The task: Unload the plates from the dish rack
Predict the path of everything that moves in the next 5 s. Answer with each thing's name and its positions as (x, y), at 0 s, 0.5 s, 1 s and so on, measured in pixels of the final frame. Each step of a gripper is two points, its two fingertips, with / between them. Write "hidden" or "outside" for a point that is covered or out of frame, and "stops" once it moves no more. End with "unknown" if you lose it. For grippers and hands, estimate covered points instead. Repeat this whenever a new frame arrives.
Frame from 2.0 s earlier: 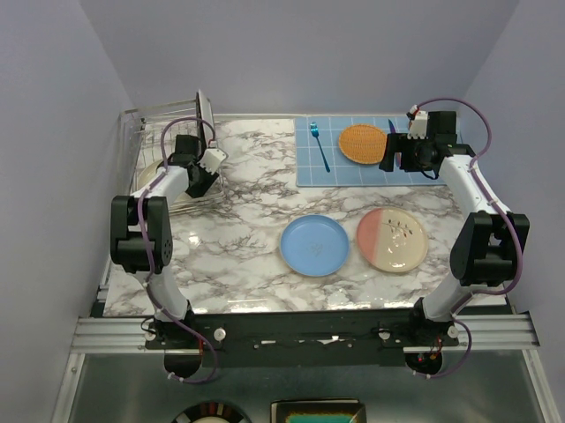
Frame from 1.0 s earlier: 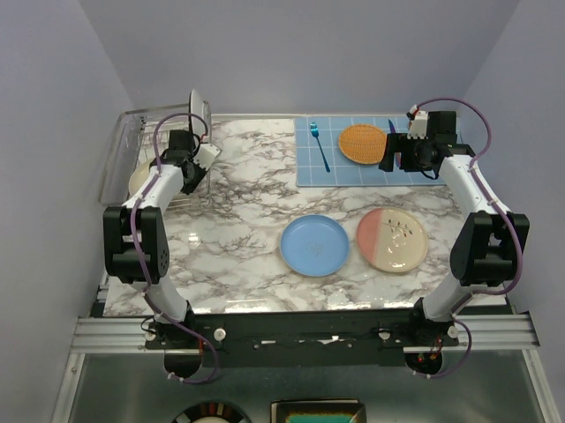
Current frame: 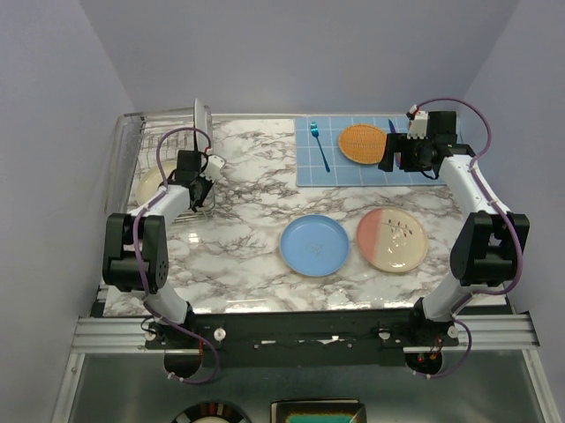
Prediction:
cream plate: (165, 184) (162, 179) (168, 160) (206, 154) (261, 185) (298, 222) (307, 236) (314, 242) stops
robot's left gripper: (195, 197)/(195, 197) (193, 187)/(193, 187) (188, 171)/(188, 171) (234, 168)/(234, 168) (281, 226)/(281, 226) (307, 254)/(307, 254) (312, 266)/(312, 266) (319, 276)/(319, 276) (320, 278)/(320, 278) (321, 278)/(321, 278) (323, 274)/(323, 274)
robot's right gripper: (380, 166)/(405, 166) (380, 166)/(405, 166) (380, 167)/(405, 166) (379, 167)/(405, 167) (391, 165)/(419, 165) (403, 162)/(431, 164) (402, 163)/(430, 164) stops

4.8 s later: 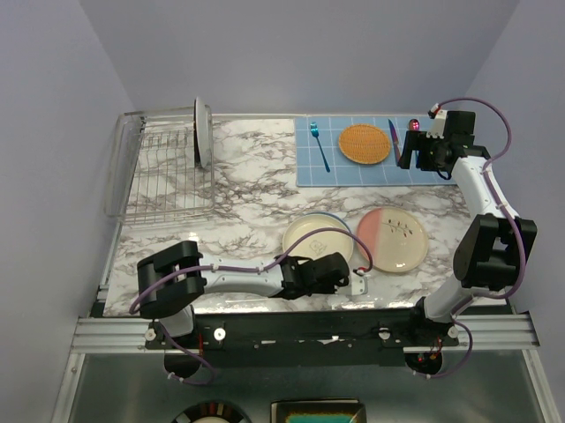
cream plate: (318, 242) (318, 240) (316, 238) (314, 235) (313, 232) (312, 228) stops
robot's left gripper: (322, 276)/(322, 276) (325, 271)/(325, 274) (322, 266)/(323, 276) (319, 259)/(320, 273) (316, 236)/(320, 251) (313, 229)/(317, 244) (305, 225)/(311, 241) (260, 166)/(282, 187) (216, 144)/(244, 156) stops
robot's right gripper: (400, 164)/(427, 165) (399, 164)/(426, 165) (399, 164)/(426, 165) (398, 164)/(425, 166) (397, 165)/(424, 167) (397, 166)/(423, 168) (397, 166)/(423, 168) (361, 180)/(387, 173) (333, 216)/(352, 197) (323, 228)/(339, 206) (316, 231)/(330, 207)

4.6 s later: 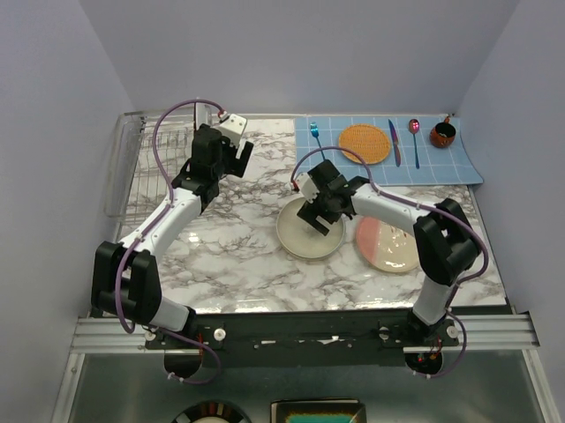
robot's right gripper: (319, 229)/(334, 206) (317, 231)/(331, 207) (328, 237)/(341, 213) (334, 240)/(347, 215) (325, 223)/(341, 197) (296, 248)/(306, 221) (282, 262)/(290, 236) (283, 263)/(289, 245) (292, 264)/(296, 249) (292, 259)/(298, 241) (299, 232)/(310, 210)

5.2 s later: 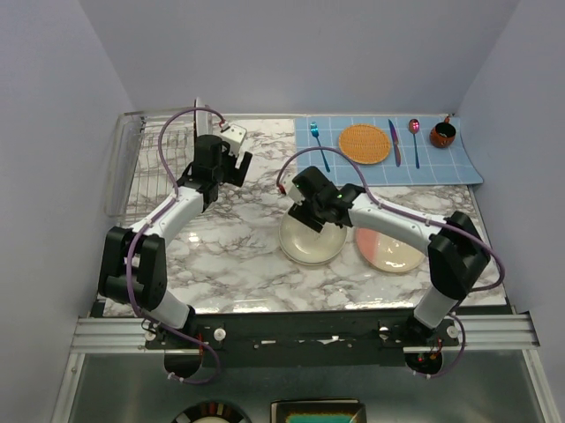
robot's left gripper: (215, 158)/(241, 169) (212, 154)/(238, 166) (209, 152)/(236, 163) (200, 149)/(228, 159) (196, 144)/(224, 155) (178, 139)/(206, 146) (167, 143)/(194, 150) (170, 149)/(196, 156) (176, 154)/(197, 160) (185, 152)/(201, 157) (198, 148)/(205, 151)
robot's right gripper: (313, 220)/(326, 199) (325, 214)/(339, 194) (326, 215)/(338, 195) (324, 218)/(336, 198) (325, 206)/(340, 186) (327, 194)/(347, 173) (328, 200)/(349, 179) (328, 201)/(348, 181) stops

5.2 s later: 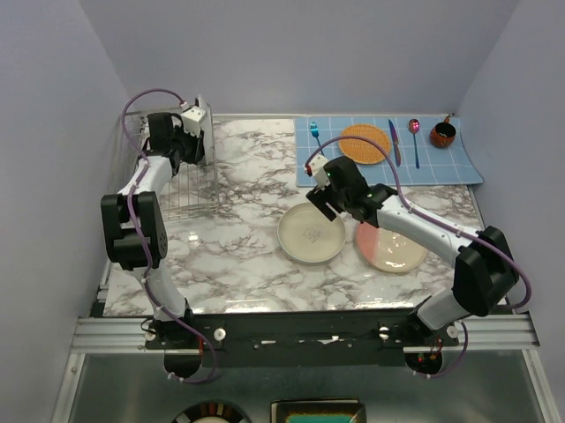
dark teal plate: (200, 131) (200, 130) (199, 133) (197, 136) (196, 137) (195, 137) (194, 137) (193, 138) (189, 140) (181, 143) (175, 145)
white plate: (206, 130) (206, 129) (205, 131) (203, 134) (203, 136) (202, 137) (201, 138) (201, 138) (200, 139) (197, 142) (193, 147)
wire dish rack: (166, 163) (166, 162) (164, 165) (161, 168) (160, 169) (158, 170) (157, 171) (156, 171) (155, 172) (153, 173) (148, 175)
robot's left gripper: (200, 149)/(205, 151) (203, 152)/(204, 152) (201, 154)/(202, 154) (198, 159)/(199, 160) (197, 159)/(199, 159) (194, 160)/(196, 160) (191, 159)/(193, 159) (191, 163)/(193, 163) (188, 162)/(189, 163) (184, 165)/(185, 165) (181, 167)/(182, 167)
robot's right gripper: (327, 205)/(346, 185) (327, 207)/(345, 186) (326, 209)/(345, 189) (326, 210)/(344, 190) (326, 210)/(344, 190) (326, 213)/(344, 193) stops

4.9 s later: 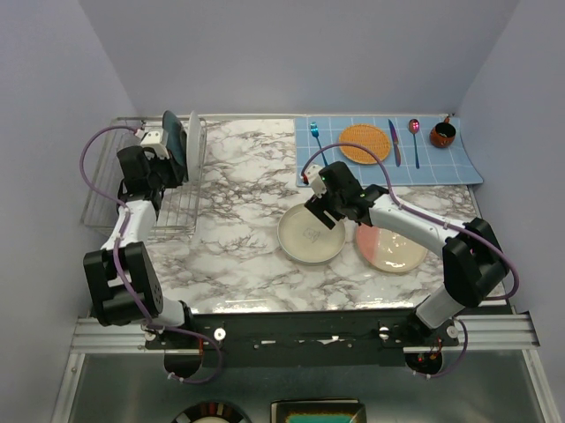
dark teal plate: (175, 146) (174, 143) (135, 117) (152, 136) (174, 146) (175, 152) (169, 165) (161, 175) (157, 181) (156, 199) (154, 222)
robot's left gripper: (181, 167)/(182, 167) (179, 163)/(181, 163) (150, 135)/(152, 135) (160, 154)/(162, 154) (177, 164)/(178, 165) (175, 170)/(177, 171) (173, 187)/(174, 188) (165, 196)/(166, 197) (164, 201)/(166, 201) (162, 216)/(163, 216) (161, 248)/(162, 249)
robot's right gripper: (326, 217)/(343, 196) (326, 217)/(343, 197) (326, 218)/(343, 198) (326, 219)/(342, 199) (326, 220)/(342, 200) (324, 214)/(341, 194) (307, 194)/(323, 172) (262, 186)/(276, 168) (230, 193)/(244, 179) (231, 201)/(245, 188) (253, 183)/(272, 171)

